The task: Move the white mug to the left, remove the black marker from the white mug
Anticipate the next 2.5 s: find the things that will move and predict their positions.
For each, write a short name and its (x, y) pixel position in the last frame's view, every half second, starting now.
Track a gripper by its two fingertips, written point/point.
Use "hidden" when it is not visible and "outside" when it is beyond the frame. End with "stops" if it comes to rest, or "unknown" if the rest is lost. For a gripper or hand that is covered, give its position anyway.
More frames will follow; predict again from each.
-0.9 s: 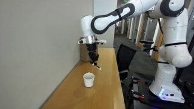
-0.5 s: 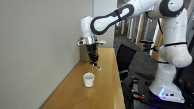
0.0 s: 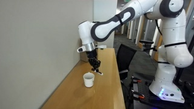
black and white marker: (97, 72) (99, 79) (100, 85) (101, 86) (101, 87) (101, 88)
gripper: (95, 71)/(97, 72) (102, 81)/(104, 82) (100, 85)/(102, 86) (99, 86)/(101, 87) (97, 85)/(103, 87) (93, 80)/(103, 83)

